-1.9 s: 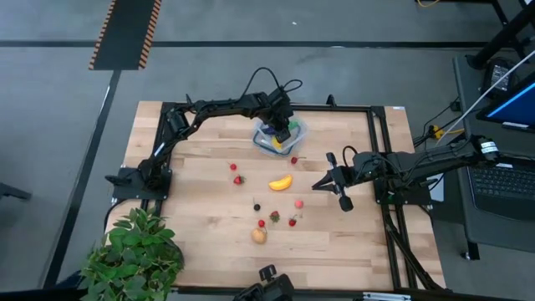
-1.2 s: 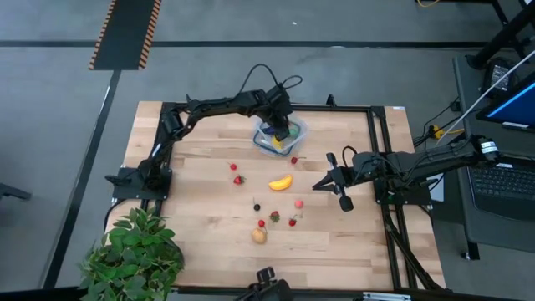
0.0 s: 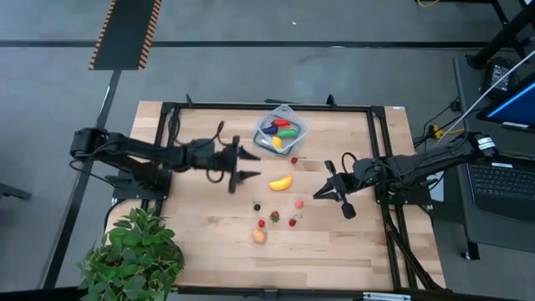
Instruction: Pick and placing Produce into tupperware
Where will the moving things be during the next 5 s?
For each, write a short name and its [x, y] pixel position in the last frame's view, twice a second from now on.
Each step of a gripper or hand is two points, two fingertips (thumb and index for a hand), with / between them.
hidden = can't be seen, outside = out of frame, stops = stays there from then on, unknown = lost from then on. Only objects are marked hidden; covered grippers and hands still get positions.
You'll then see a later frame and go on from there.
robot's left gripper: [261, 162]/[260, 175] [252, 182]/[250, 196] [247, 184]/[246, 197] stops
robot's right gripper: [314, 199]/[313, 197] [293, 205]/[293, 204] [284, 195]/[284, 195] [280, 188]/[279, 182] [282, 192]/[281, 180] [282, 195]/[281, 182] [282, 195]/[280, 183] [279, 192]/[277, 180] [276, 185]/[274, 173] stops

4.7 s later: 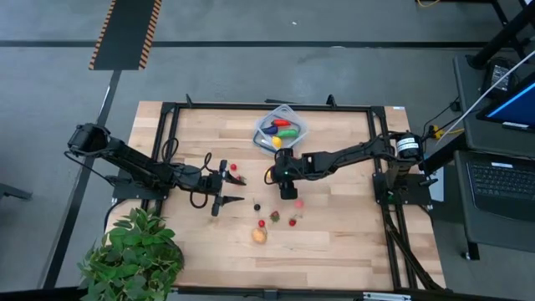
yellow toy banana: [278, 175] [277, 175] [277, 176] [276, 173] [275, 164] [287, 162] [301, 164] [304, 166] [306, 169] [309, 164] [309, 152]
robot's right gripper: [275, 181]/[274, 169] [276, 183]/[276, 170] [276, 182]/[275, 175] [275, 180]/[275, 173] [270, 173]/[271, 165] [284, 165]/[285, 157] [296, 170]/[297, 162] [300, 174]/[300, 166] [304, 175]/[304, 167] [304, 171]/[305, 162] [305, 157]/[308, 150]

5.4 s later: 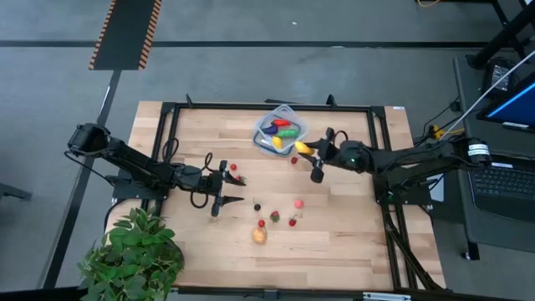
yellow toy banana: [304, 148] [286, 137] [285, 131] [286, 131] [287, 134] [288, 134] [291, 135] [294, 140] stops
robot's right gripper: [299, 153]/[301, 145] [283, 143]/[284, 135] [281, 135]/[281, 128] [281, 138]/[281, 131] [288, 141]/[288, 135] [288, 141]/[288, 135] [291, 143]/[291, 136] [290, 140]/[290, 135] [290, 130]/[290, 130] [299, 142]/[299, 142] [310, 167]/[310, 167]

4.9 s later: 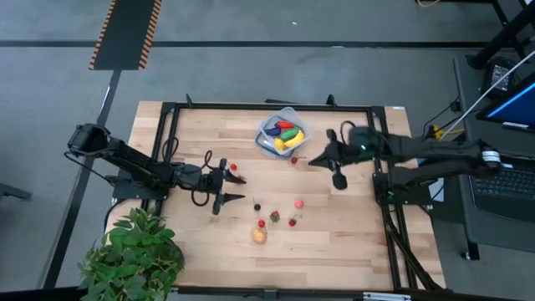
robot's left gripper: [247, 184]/[246, 196] [248, 182]/[246, 195] [252, 189]/[251, 203] [260, 207]/[258, 221] [268, 218]/[265, 232] [260, 228]/[255, 241] [262, 235]/[257, 247] stops
robot's right gripper: [309, 164]/[309, 164] [312, 180]/[312, 180] [313, 185]/[313, 184] [315, 195]/[315, 195] [316, 196]/[316, 196] [317, 201]/[317, 200] stops

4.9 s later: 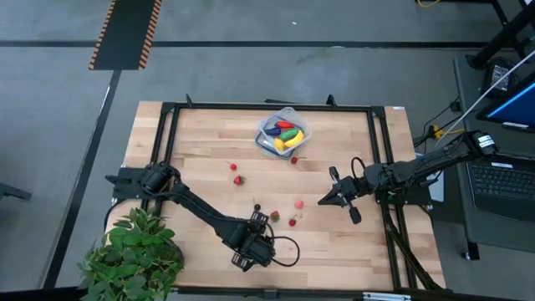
tan toy potato: hidden hidden hidden hidden hidden [232, 233] [217, 233] hidden hidden hidden hidden
human hand: outside outside outside outside outside [52, 122]/[61, 126] [112, 100]/[113, 111] outside outside outside outside
robot's left gripper: [261, 234]/[255, 245] [257, 234]/[251, 245] [257, 232]/[253, 244] [256, 229]/[254, 241] [247, 229]/[248, 241] [249, 226]/[250, 238] [263, 214]/[263, 227] [228, 207]/[231, 220] [202, 206]/[204, 218] [193, 210]/[196, 222] [200, 218]/[203, 230]

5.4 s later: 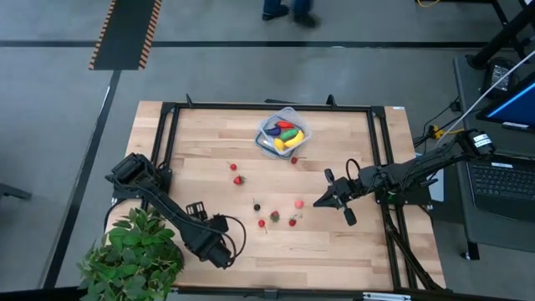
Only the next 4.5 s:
robot's left gripper: [201, 221]/[204, 234] [201, 222]/[205, 234] [198, 223]/[201, 233] [205, 232]/[209, 240] [207, 235]/[212, 243] [209, 230]/[215, 239] [201, 223]/[211, 233] stops

